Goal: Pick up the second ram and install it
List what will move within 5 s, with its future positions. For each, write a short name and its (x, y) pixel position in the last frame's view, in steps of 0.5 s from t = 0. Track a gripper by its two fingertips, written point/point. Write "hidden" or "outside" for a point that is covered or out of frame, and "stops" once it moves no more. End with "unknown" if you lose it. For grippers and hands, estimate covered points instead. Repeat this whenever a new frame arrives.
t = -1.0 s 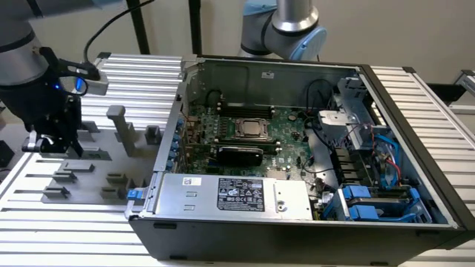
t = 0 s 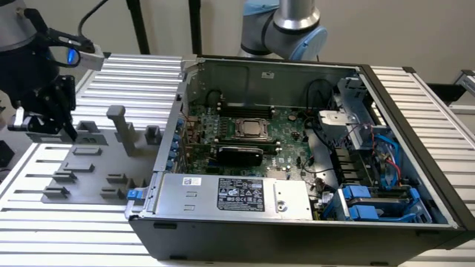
green RAM stick: (67, 137) (73, 128) (79, 118) (86, 109) (92, 99) (102, 90) (118, 86) (134, 84) (151, 82) (166, 83) (182, 83)
gripper: (71, 139)/(71, 139) (74, 130)/(74, 130) (81, 121)/(81, 121) (90, 111)/(90, 111) (100, 99)/(100, 99) (112, 90)/(112, 90) (127, 86)/(127, 86) (143, 85)/(143, 85) (159, 84)/(159, 84) (175, 83)/(175, 83) (191, 84)/(191, 84)

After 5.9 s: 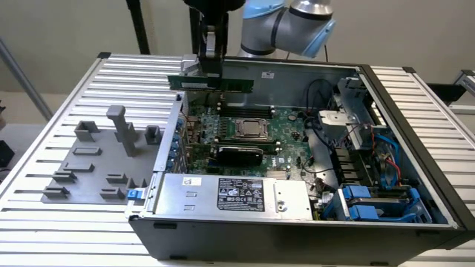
green RAM stick: (211, 84) (223, 86) (229, 85) (234, 85) (240, 85) (245, 87) (250, 88) (252, 90) (253, 94) (254, 97) (254, 99)
gripper: (217, 86)/(217, 86) (229, 88)/(229, 88) (234, 88)/(234, 88) (238, 87)/(238, 87) (244, 87)/(244, 87) (251, 88)/(251, 88) (254, 90)/(254, 90) (255, 93)/(255, 93) (256, 96)/(256, 96) (256, 100)/(256, 100) (256, 101)/(256, 101)

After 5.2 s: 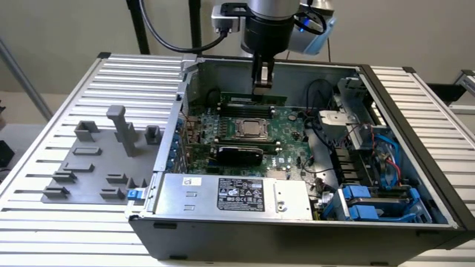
green RAM stick: (254, 99) (254, 99) (254, 99) (253, 100) (253, 104) (252, 107) (252, 110) (251, 113) (251, 116) (250, 119) (249, 122)
gripper: (256, 101)/(256, 101) (256, 101)/(256, 101) (256, 101)/(256, 101) (256, 103)/(256, 103) (255, 106)/(255, 106) (255, 110)/(255, 110) (255, 113)/(255, 113) (254, 116)/(254, 116) (253, 119)/(253, 119) (253, 122)/(253, 122) (252, 125)/(252, 125)

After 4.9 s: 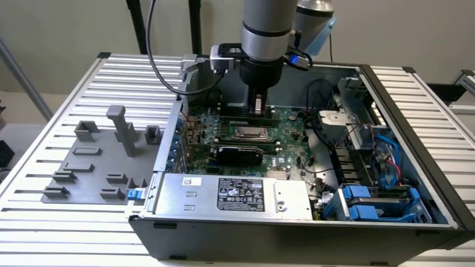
green RAM stick: (249, 122) (249, 125) (249, 127) (249, 130) (249, 132) (248, 133) (248, 134) stops
gripper: (252, 125)/(252, 125) (252, 128)/(252, 128) (252, 130)/(252, 130) (251, 132)/(251, 132) (251, 134)/(251, 134) (250, 135)/(250, 135) stops

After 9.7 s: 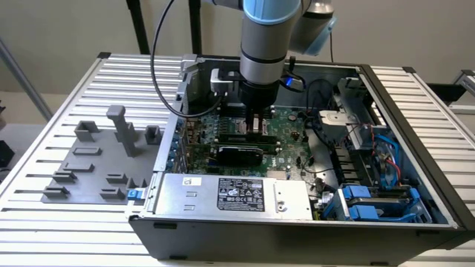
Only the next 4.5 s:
gripper: (250, 141)/(250, 141) (250, 124)/(251, 151) (251, 120)/(252, 147) (251, 135)/(251, 135) (251, 135)/(251, 135) (251, 135)/(251, 135) (251, 135)/(251, 135) (250, 137)/(250, 137) (250, 139)/(250, 139) (249, 141)/(249, 141)

